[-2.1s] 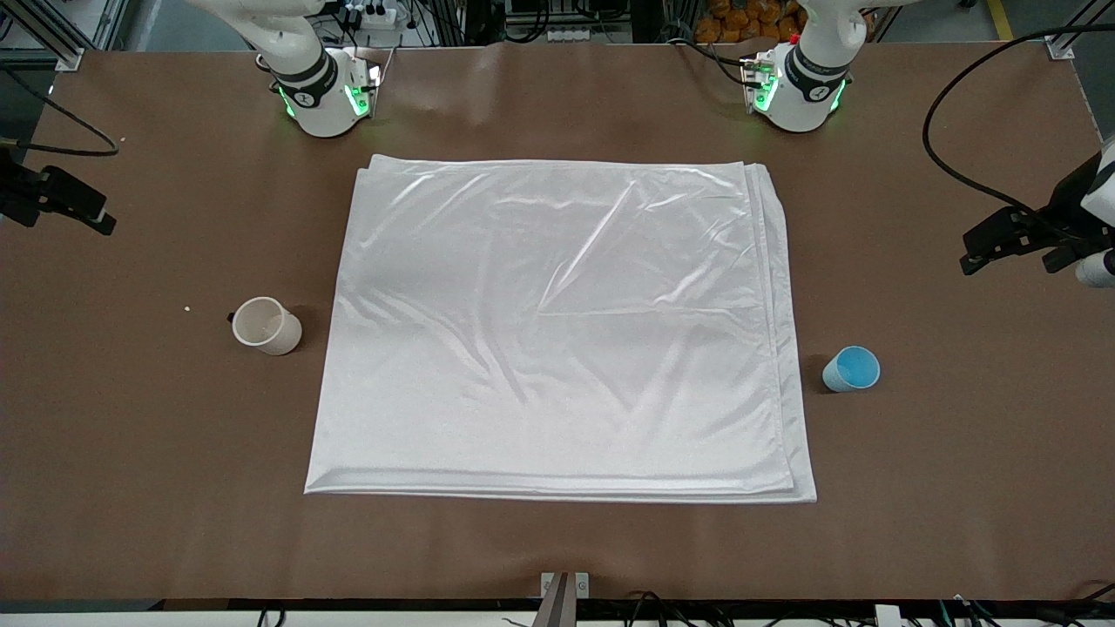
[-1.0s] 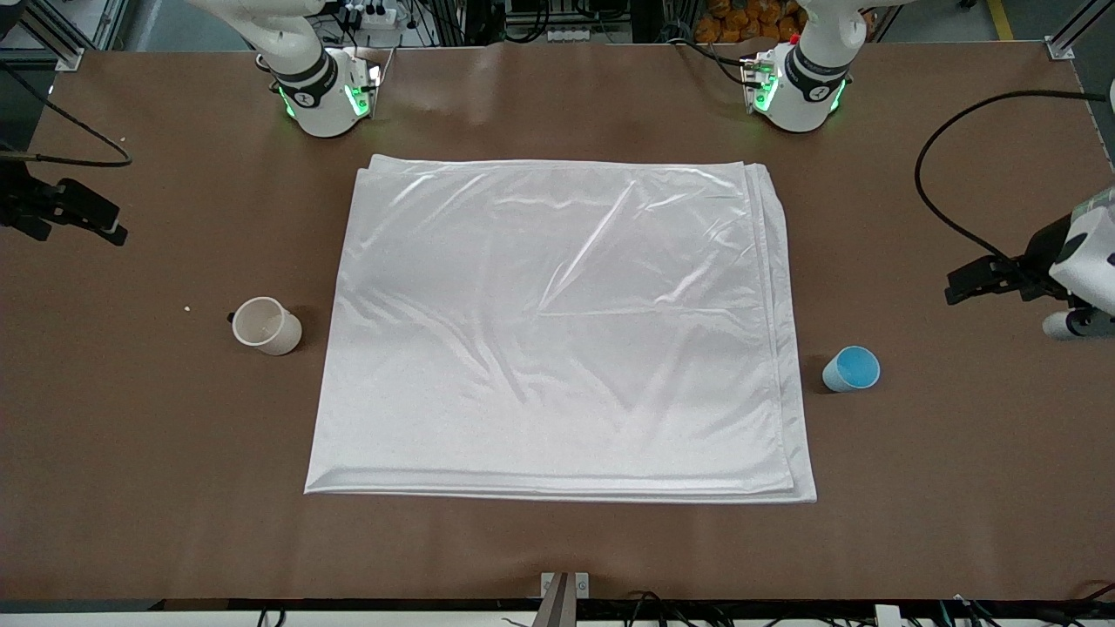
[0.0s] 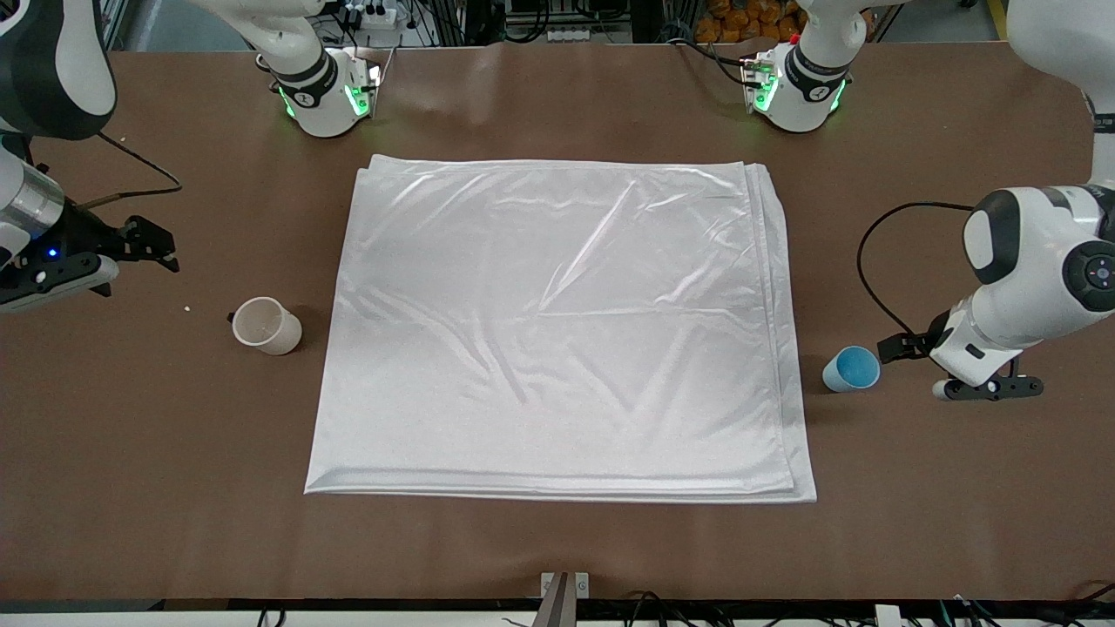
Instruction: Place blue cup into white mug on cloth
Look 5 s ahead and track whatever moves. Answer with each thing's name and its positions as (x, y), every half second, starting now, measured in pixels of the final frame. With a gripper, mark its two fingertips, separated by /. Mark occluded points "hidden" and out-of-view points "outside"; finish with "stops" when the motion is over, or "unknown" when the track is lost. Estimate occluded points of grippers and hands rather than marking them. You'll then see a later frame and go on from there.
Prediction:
white mug: (267, 326) (267, 326) (267, 326) (267, 326) (267, 326) (267, 326) (267, 326) (265, 327) (262, 329) (281, 342) (364, 338)
blue cup: (852, 369) (852, 369) (852, 369) (852, 369) (852, 369) (848, 362) (877, 351) (892, 330) (886, 311) (872, 304) (855, 300)
robot's left gripper: (885, 359)/(939, 356) (868, 358)/(918, 355) (856, 360)/(904, 357) (847, 364)/(894, 362) (851, 364)/(872, 364) (861, 367)/(863, 367) (882, 362)/(885, 363) (918, 328)/(921, 328) (910, 321)/(914, 322) (889, 314)/(892, 314) (873, 311)/(877, 312)
robot's right gripper: (113, 290)/(175, 268) (133, 304)/(184, 270) (174, 330)/(211, 289) (194, 338)/(221, 295) (210, 346)/(231, 303) (227, 343)/(244, 301) (236, 337)/(246, 309) (233, 332)/(238, 314) (232, 330)/(234, 321) (235, 351)/(237, 342) (318, 351)/(319, 342)

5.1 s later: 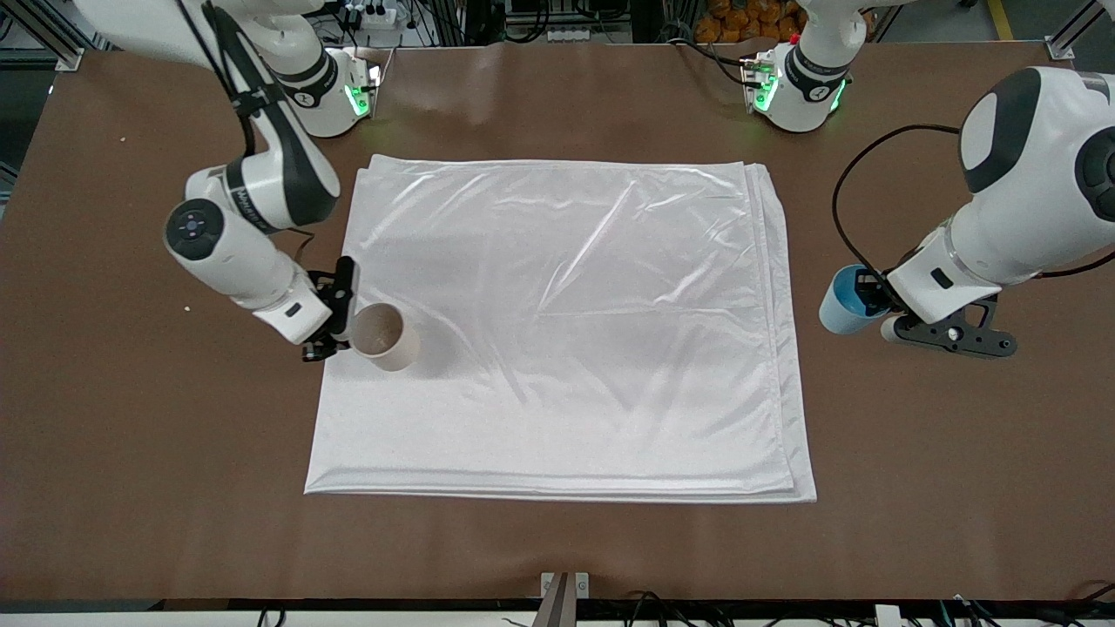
white mug: (383, 336) (443, 325) (504, 314) (530, 310) stops
blue cup: (852, 300) (797, 289) (743, 279) (710, 277) (704, 280) (704, 280) (692, 279) (634, 271) (576, 263) (530, 262) (533, 289)
robot's left gripper: (870, 310)/(873, 311) (822, 299)/(825, 299) (758, 284)/(761, 285) (722, 283)/(725, 283) (720, 285)/(723, 285) (720, 285)/(723, 285) (720, 286)/(723, 286) (647, 250)/(650, 250) (590, 254)/(593, 254) (545, 259)/(548, 259) (550, 288)/(553, 288)
robot's right gripper: (345, 346)/(346, 336) (434, 328)/(434, 318) (473, 314)/(473, 305) (491, 314)/(491, 305) (498, 311)/(498, 302) (498, 319)/(498, 300) (480, 325)/(484, 283) (384, 305)/(407, 254) (245, 263)/(290, 212) (148, 248)/(208, 202) (76, 244)/(150, 207)

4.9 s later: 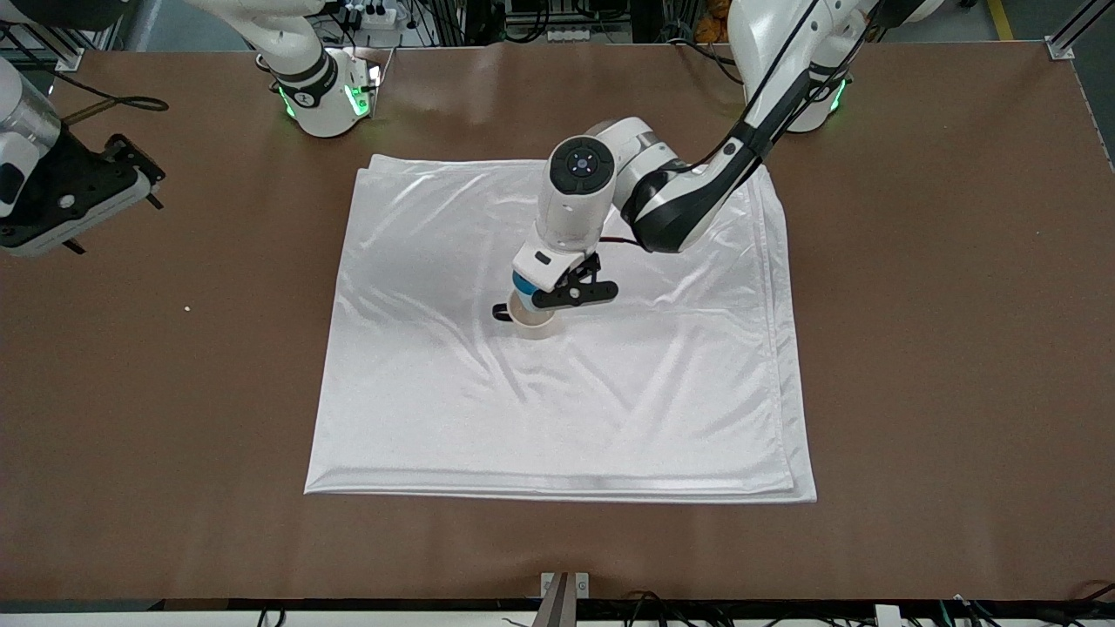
robot's left gripper: (553, 286)/(555, 286) (545, 291)/(548, 291) (546, 291)/(549, 291) (530, 305)/(569, 300) (599, 279)/(658, 266) (712, 264)/(780, 250) (808, 271)/(880, 260) (886, 275)/(959, 269) (938, 269)/(1011, 264) (959, 264)/(1032, 260) (972, 251)/(1046, 246)
robot's right gripper: (83, 246)/(154, 204) (71, 240)/(149, 223) (77, 240)/(153, 237) (74, 245)/(150, 243) (69, 247)/(145, 246) (60, 246)/(134, 248) (64, 246)/(138, 248) stops

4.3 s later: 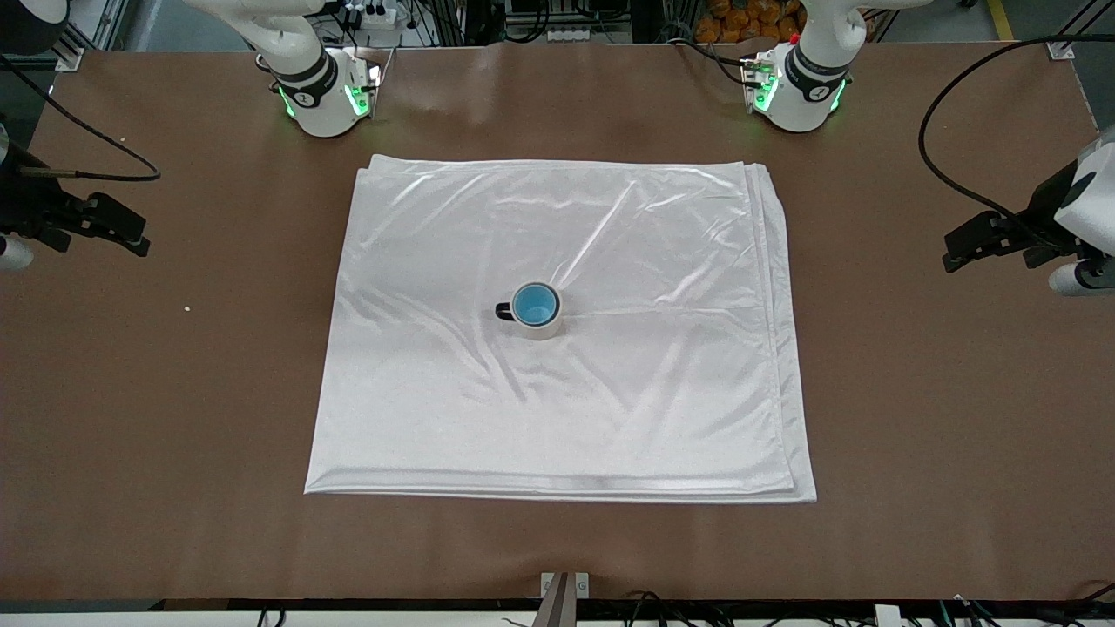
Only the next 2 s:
robot's left gripper: (949, 267)/(1022, 262) (969, 252)/(1042, 247) (973, 251)/(1046, 246) (966, 250)/(1040, 247) (960, 253)/(1032, 249)

